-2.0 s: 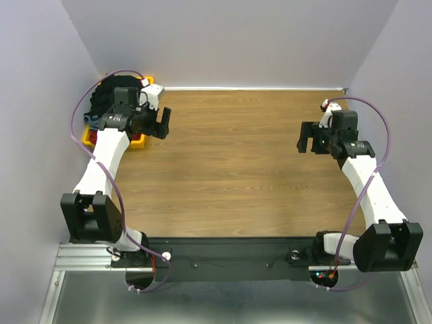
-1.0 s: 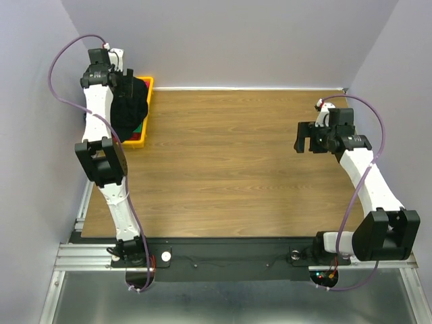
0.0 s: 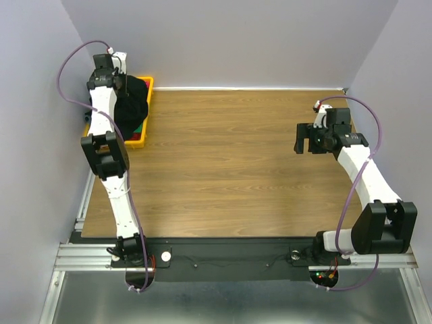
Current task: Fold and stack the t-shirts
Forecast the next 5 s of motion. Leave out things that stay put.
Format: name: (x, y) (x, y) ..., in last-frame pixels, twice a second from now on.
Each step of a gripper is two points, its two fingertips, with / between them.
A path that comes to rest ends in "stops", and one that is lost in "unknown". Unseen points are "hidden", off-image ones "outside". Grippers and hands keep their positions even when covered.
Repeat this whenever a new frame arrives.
black t-shirt: (121, 107) (154, 82) (235, 119) (217, 157) (217, 157) (217, 157) (217, 157) (225, 156) (245, 136) (260, 121) (263, 123)
robot's left gripper: (123, 93)/(123, 93) (175, 35)/(175, 35) (195, 67)/(195, 67) (143, 121)/(159, 126) (197, 136)/(207, 150) (205, 140)/(215, 155) (214, 140)/(222, 151) (202, 122)/(202, 122) (177, 96)/(177, 96) (178, 79)/(178, 79) (176, 95)/(176, 95)
robot's right gripper: (295, 148)/(317, 147) (302, 139)/(324, 140) (310, 133)/(333, 135) (297, 146)/(315, 147) (283, 158)/(294, 158) (278, 159)/(287, 159) (279, 160)/(279, 160) (299, 152)/(299, 152) (332, 128)/(332, 128) (354, 88)/(354, 88) (365, 79)/(365, 79)

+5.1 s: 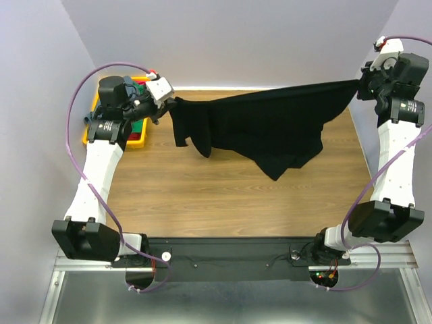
black t-shirt: (263, 125) (263, 135) (257, 151) (257, 150) (257, 150) (257, 150) (257, 149) (257, 148) (257, 148) (258, 147) (260, 144)
robot's left gripper: (176, 101)/(176, 101) (192, 125)/(192, 125) (206, 132)/(207, 134) (185, 133)/(193, 142) (200, 166)/(207, 176) (201, 168)/(207, 173) (191, 157)/(191, 157) (194, 152)/(205, 160) (196, 167)/(205, 173) (198, 162)/(199, 162) (185, 146)/(185, 146)
robot's right gripper: (364, 82)/(364, 82) (342, 111)/(342, 111) (327, 149)/(327, 149) (326, 150)/(326, 150) (327, 150)/(327, 150) (327, 151)/(327, 151) (328, 150)/(328, 150) (331, 145)/(331, 145) (331, 145)/(331, 145) (331, 145)/(331, 145) (335, 141)/(335, 141)

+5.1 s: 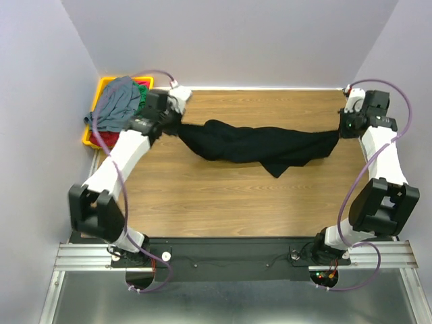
black t-shirt: (260, 144) (261, 126) (263, 117) (262, 110) (265, 110) (269, 74) (252, 47) (228, 100) (233, 129) (235, 144) (236, 152)
robot's left gripper: (178, 125)/(178, 125) (152, 98)/(152, 98) (133, 62)/(133, 62) (102, 53)/(102, 53) (123, 25)/(123, 25) outside outside (150, 95)/(150, 95) (154, 139)/(154, 139) (154, 185)/(155, 202) (165, 161)/(168, 167)
robot's right gripper: (339, 133)/(339, 133) (368, 98)/(368, 98) (399, 57)/(399, 57) outside (417, 19)/(417, 19) outside outside (322, 84)/(322, 84) (329, 119)/(329, 119) (317, 178)/(330, 157) (308, 160)/(320, 149)

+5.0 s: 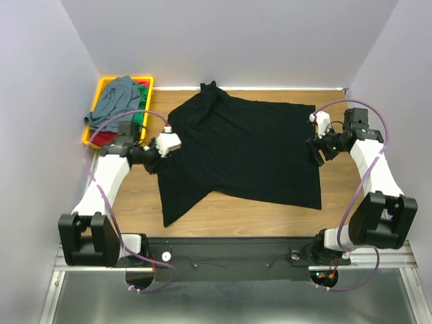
black t-shirt: (236, 152) (236, 152) (236, 152) (236, 152) (236, 153) (236, 155) (236, 157) (240, 165) (240, 165) (239, 167) (238, 176)
robot's left gripper: (165, 161)/(168, 167) (188, 184)/(192, 191) (190, 186)/(191, 189) (193, 189)/(193, 190) (208, 211)/(208, 214) (189, 159)/(192, 163) (178, 172)/(179, 174) (195, 192)/(195, 194) (181, 124)/(183, 127) (178, 140)/(179, 141) (165, 167)/(166, 168)
robot's right gripper: (308, 160)/(320, 149) (297, 168)/(307, 164) (298, 167)/(308, 164) (299, 166)/(309, 163) (301, 164)/(310, 161) (303, 167)/(312, 164) (310, 175)/(318, 171) (318, 178)/(327, 172) (307, 140)/(313, 139) (308, 143)/(313, 142) (315, 159)/(320, 156)

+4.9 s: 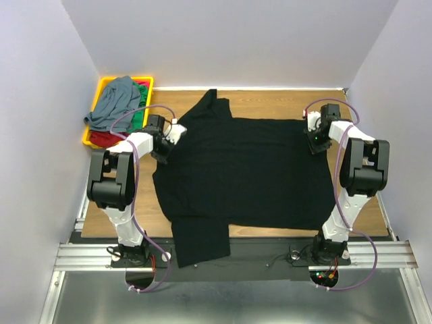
black t-shirt: (238, 176) (238, 180) (238, 185) (240, 194) (241, 199) (241, 199) (241, 199) (241, 199) (241, 199) (241, 196) (241, 192)
robot's left gripper: (166, 161)/(167, 161) (167, 149)/(172, 152) (184, 127)/(188, 129) (176, 156)/(178, 158) (183, 150)/(188, 156) (202, 113)/(208, 118) (207, 116)/(213, 121) (214, 122)/(220, 126) (218, 122)/(218, 122) (204, 115)/(204, 115) (194, 99)/(202, 103)
robot's right gripper: (313, 155)/(318, 153) (314, 147)/(321, 144) (295, 137)/(301, 136) (301, 155)/(307, 153) (293, 141)/(300, 138) (247, 126)/(254, 128) (228, 128)/(235, 129) (226, 129)/(231, 130) (229, 133)/(229, 133) (238, 126)/(238, 126) (235, 116)/(244, 116)

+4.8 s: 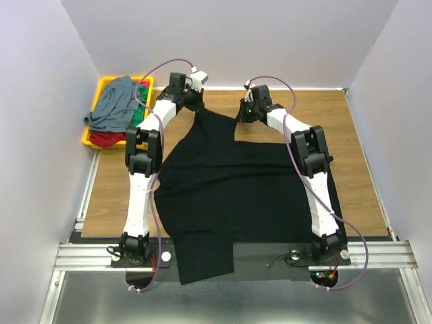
black t-shirt: (241, 193) (240, 192) (240, 192) (240, 192) (240, 192) (240, 192) (240, 192) (240, 192) (240, 192) (239, 187) (237, 175)
robot's left gripper: (202, 105)/(203, 106) (187, 104)/(195, 108) (187, 132)/(193, 135) (179, 154)/(184, 157) (174, 156)/(180, 160) (182, 104)/(191, 109) (184, 110)/(194, 114) (185, 112)/(196, 116) (193, 115)/(196, 116) (195, 109)/(195, 109) (188, 80)/(188, 80)
robot's right gripper: (238, 119)/(238, 119) (244, 116)/(259, 112) (290, 137)/(303, 134) (317, 139)/(330, 137) (320, 139)/(333, 138) (315, 134)/(325, 135) (316, 134)/(316, 134) (316, 134)/(316, 134) (315, 134)/(315, 134) (317, 127)/(317, 127) (320, 113)/(320, 113)

